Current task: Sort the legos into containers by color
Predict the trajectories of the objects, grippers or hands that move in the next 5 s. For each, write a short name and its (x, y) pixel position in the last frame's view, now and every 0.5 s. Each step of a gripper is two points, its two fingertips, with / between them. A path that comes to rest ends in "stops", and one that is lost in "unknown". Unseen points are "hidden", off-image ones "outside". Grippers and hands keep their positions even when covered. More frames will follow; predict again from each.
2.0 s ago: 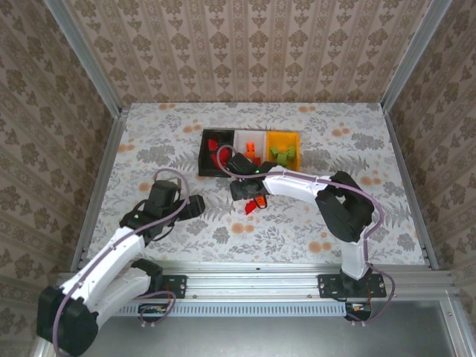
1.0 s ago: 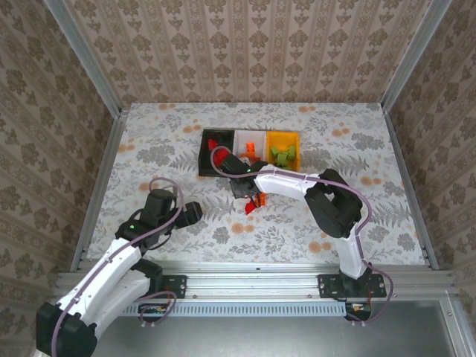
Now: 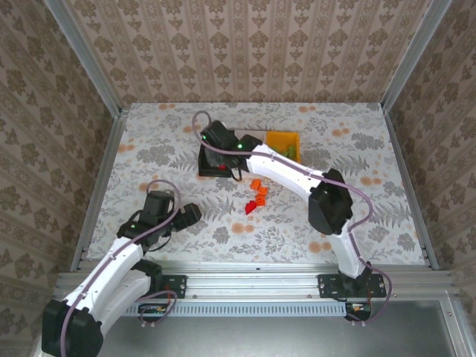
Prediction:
orange lego brick: (256, 184) (256, 184) (256, 184) hidden hidden hidden hidden hidden hidden (235, 193) hidden
small orange lego: (263, 190) (263, 190) (263, 190) hidden hidden hidden hidden hidden hidden (248, 193) (247, 193)
robot's left gripper: (176, 222)/(196, 213) (178, 224)/(197, 213) (180, 224)/(200, 213) (180, 231)/(199, 219) stops
robot's right gripper: (214, 154)/(223, 152) (211, 153)/(223, 149) (222, 157)/(237, 152) (249, 183)/(266, 181) (247, 186)/(261, 185) (248, 183)/(256, 182) (245, 184)/(254, 182) (236, 164)/(245, 162) (232, 190)/(242, 188) (229, 188)/(241, 185) (221, 192)/(232, 189)

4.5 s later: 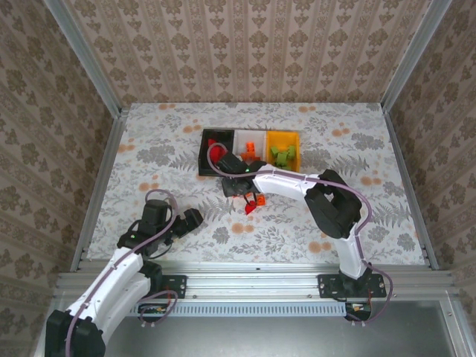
red sloped lego: (251, 208) (251, 208) (251, 208) (251, 208) (251, 208) (251, 208) (251, 208) (251, 208) (251, 208) (251, 226) (251, 240)
orange lego brick: (235, 193) hidden hidden hidden hidden hidden hidden (239, 159) stops
robot's left gripper: (181, 230)/(199, 218) (181, 229)/(199, 217) (181, 229)/(199, 217) (180, 230)/(199, 218) (179, 232)/(198, 220) (179, 232)/(197, 218) (185, 232)/(204, 219) (189, 226)/(208, 214) (193, 225)/(212, 214) (187, 226)/(206, 216) (187, 229)/(207, 218)
robot's right gripper: (229, 189)/(241, 186) (222, 192)/(232, 188) (228, 187)/(240, 184) (224, 196)/(233, 192) (222, 197)/(229, 194) (232, 171)/(239, 169) (246, 146)/(254, 145) (250, 158)/(262, 156) (252, 197)/(267, 193) (254, 196)/(266, 194) (259, 197)/(266, 195)

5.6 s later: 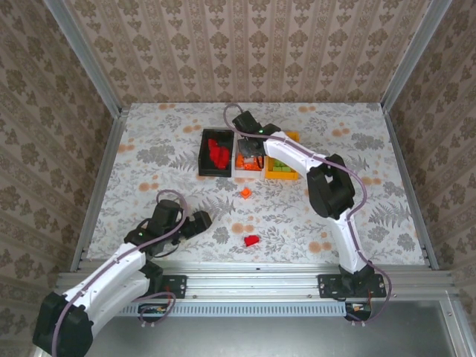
red sloped lego: (251, 240) (251, 240) (251, 240) hidden hidden hidden hidden (222, 146) stops
robot's left gripper: (189, 231)/(208, 220) (203, 226)/(225, 223) (238, 234)/(255, 249) (245, 233)/(257, 246) (249, 232)/(255, 236) (240, 207)/(245, 210) (204, 152)/(210, 152) (211, 132)/(219, 131) (193, 148)/(214, 146) (173, 212)/(195, 205) (174, 218)/(195, 210)
robot's right gripper: (248, 150)/(256, 148) (245, 153)/(260, 150) (282, 166)/(299, 166) (287, 171)/(304, 171) (288, 176)/(304, 177) (285, 178)/(301, 179) (276, 182)/(291, 183) (270, 188)/(286, 189) (242, 190)/(260, 185) (241, 193)/(252, 188) (243, 186)/(251, 183)

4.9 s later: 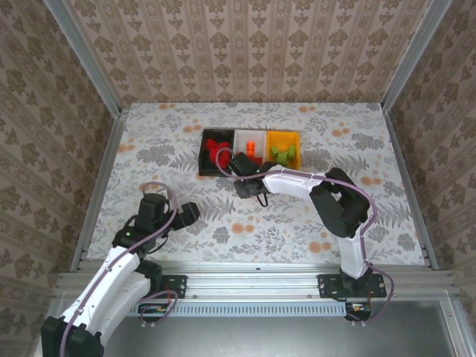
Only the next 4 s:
robot's left gripper: (173, 217)/(195, 209) (173, 219)/(195, 210) (170, 216)/(190, 205) (140, 200)/(161, 183) (132, 180)/(159, 173) (147, 167)/(173, 168) (137, 172)/(163, 170) stops
robot's right gripper: (244, 189)/(251, 186) (241, 147)/(251, 145) (248, 155)/(267, 149) (283, 159)/(313, 158) (313, 179)/(339, 176) (323, 165)/(349, 166) stops

